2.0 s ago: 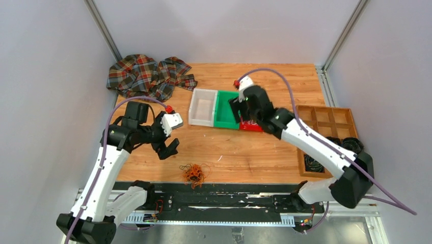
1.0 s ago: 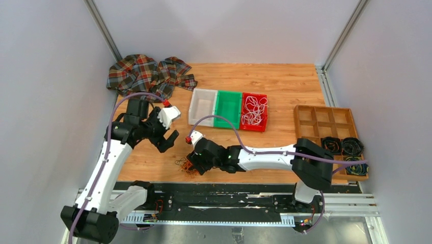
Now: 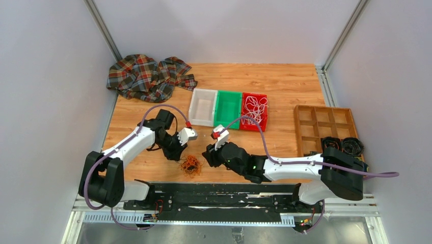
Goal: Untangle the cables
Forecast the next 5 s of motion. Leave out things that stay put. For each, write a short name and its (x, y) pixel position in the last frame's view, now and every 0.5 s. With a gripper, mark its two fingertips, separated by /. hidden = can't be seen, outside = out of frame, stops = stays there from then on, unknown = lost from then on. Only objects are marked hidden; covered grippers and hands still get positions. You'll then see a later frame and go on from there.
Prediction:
orange cable: (191, 166) (183, 150) (182, 151) (182, 153) (179, 152) (178, 152) (180, 151) (192, 147) stops
black cable: (190, 164) (183, 147) (181, 148) (181, 150) (178, 150) (177, 150) (177, 149) (181, 146) (176, 147) (180, 156) (182, 158)
robot's left gripper: (179, 158)/(179, 160) (181, 143)/(181, 143) (180, 147)/(180, 147) (177, 146)/(177, 146) (172, 143)/(172, 143) (172, 144)/(172, 144) (169, 143)/(169, 143) (159, 143)/(159, 143) (151, 151)/(151, 151) (154, 130)/(162, 149) (174, 119)/(183, 138)
robot's right gripper: (202, 153)/(208, 149) (192, 159)/(201, 151) (184, 158)/(192, 151) (192, 153)/(193, 153) (193, 150)/(199, 145) (178, 154)/(180, 151) (187, 151)/(188, 151) (211, 140)/(212, 140) (241, 115)/(241, 115) (234, 108)/(234, 107) (197, 111)/(197, 110)

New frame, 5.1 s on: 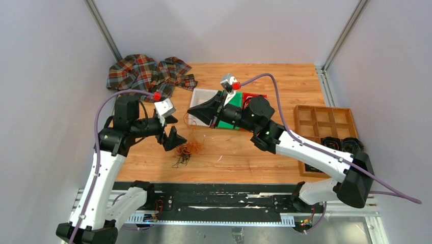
orange cable: (191, 144) (185, 146) (184, 147) (181, 146) (179, 144) (183, 145) (180, 144) (182, 148) (181, 144) (181, 139) (180, 139)
black cable: (182, 158) (179, 159) (186, 159) (187, 159) (184, 159) (187, 160) (184, 158) (189, 162) (185, 158) (187, 151) (186, 152)
robot's left gripper: (178, 122)/(187, 140) (185, 127)/(190, 134) (186, 124)/(186, 124) (181, 119)/(181, 120) (178, 116)/(178, 116) (177, 115)/(177, 115) (176, 115)/(176, 115) (175, 114)/(175, 114) (175, 114)/(175, 114) (171, 113)/(171, 113) (169, 108)/(170, 109)
robot's right gripper: (188, 110)/(188, 110) (177, 109)/(177, 109) (188, 119)/(194, 109) (188, 140)/(194, 127) (182, 145)/(187, 134) (180, 141)/(184, 133) (184, 144)/(184, 142) (183, 150)/(188, 140) (183, 143)/(183, 142) (187, 139)/(188, 137) (191, 146)/(199, 136)

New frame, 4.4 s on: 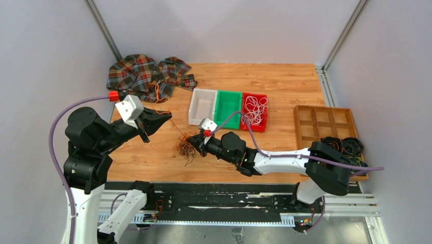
orange cable: (182, 139) (180, 139) (179, 140) (173, 139) (171, 141) (179, 146) (183, 149) (184, 157) (182, 157) (183, 157) (187, 158)
black cable: (187, 151) (186, 152) (186, 153) (178, 149) (179, 146) (189, 145) (190, 151) (185, 156) (180, 156) (181, 155) (183, 154)
robot's left gripper: (172, 113)/(172, 113) (169, 108)/(169, 108) (169, 111)/(169, 111) (170, 116)/(170, 116) (161, 116)/(161, 117) (149, 129)/(160, 141) (174, 130)/(180, 146) (183, 144)/(184, 153) (180, 147)/(180, 147) (178, 142)/(178, 143) (181, 142)/(181, 142)
robot's right gripper: (187, 139)/(187, 138) (193, 145)/(200, 137) (185, 155)/(191, 144) (181, 154)/(187, 146) (187, 148)/(187, 147) (197, 145)/(197, 145) (194, 148)/(194, 147) (186, 147)/(186, 147) (185, 147)/(186, 143) (182, 146)/(189, 133) (181, 137)/(189, 127)

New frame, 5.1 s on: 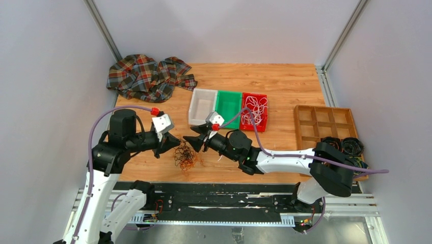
orange cable: (187, 159) (185, 158) (184, 157) (182, 154) (181, 152) (181, 151) (185, 150) (192, 150) (188, 151) (184, 151) (182, 153)
black cable: (184, 154) (182, 152) (180, 150) (178, 145) (176, 143) (177, 143) (182, 142) (186, 142) (182, 144) (179, 145) (185, 144)
robot's left gripper: (181, 142)/(181, 143) (179, 138)/(179, 138) (180, 138)/(180, 138) (178, 134)/(178, 134) (175, 129)/(176, 129) (176, 131)/(176, 131) (171, 128)/(174, 133) (176, 127)/(184, 143) (176, 124)/(176, 124) (178, 127)/(178, 127) (176, 121)/(176, 121)
robot's right gripper: (183, 136)/(189, 128) (188, 132)/(195, 123) (179, 140)/(182, 130) (182, 139)/(187, 127) (174, 137)/(178, 129) (178, 129)/(179, 129) (185, 122)/(185, 121) (183, 123)/(183, 123) (178, 128)/(179, 127) (175, 128)/(180, 121) (185, 135)/(191, 129)

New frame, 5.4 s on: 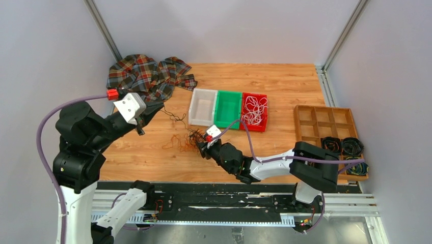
orange cable: (182, 143) (181, 144) (181, 149) (179, 153) (178, 150) (178, 148) (177, 151) (174, 158) (175, 160) stops
black cable: (190, 133) (188, 135) (178, 142) (167, 146) (170, 143) (173, 140) (169, 142) (159, 148) (159, 147) (161, 147) (166, 146)
robot's left gripper: (164, 103)/(165, 103) (147, 78)/(147, 78) (141, 67)/(141, 67) (139, 66)/(139, 66) (136, 66)/(137, 66) (130, 62)/(130, 62) (96, 43)/(97, 43) (112, 53)/(112, 53) (115, 55)/(116, 55) stops
robot's right gripper: (195, 141)/(201, 136) (198, 144)/(205, 138) (187, 142)/(198, 128) (166, 149)/(173, 132) (168, 153)/(175, 140) (177, 156)/(184, 145) (184, 159)/(192, 148) (173, 152)/(180, 138) (167, 152)/(171, 144) (166, 153)/(170, 143) (174, 152)/(175, 150)

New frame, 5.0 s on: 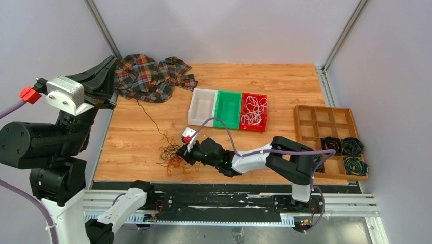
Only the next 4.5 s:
black cable: (167, 146) (175, 138) (174, 145) (173, 148) (175, 145) (177, 149) (178, 155) (175, 156) (173, 153) (175, 144)
robot's left gripper: (116, 55)/(116, 55) (105, 50)/(105, 50) (109, 52)/(109, 52) (114, 55)/(114, 55) (136, 85)/(137, 85) (167, 122)/(177, 135) (172, 127)/(180, 142) (173, 133)/(176, 143) (171, 131)/(171, 131) (166, 123)/(166, 123)
robot's right gripper: (177, 152)/(178, 150) (192, 152)/(194, 149) (184, 146)/(193, 133) (166, 139)/(172, 126) (170, 130)/(170, 130) (174, 130)/(174, 129) (174, 133)/(174, 133) (174, 134)/(174, 133) (171, 134)/(172, 132) (171, 137)/(172, 134)

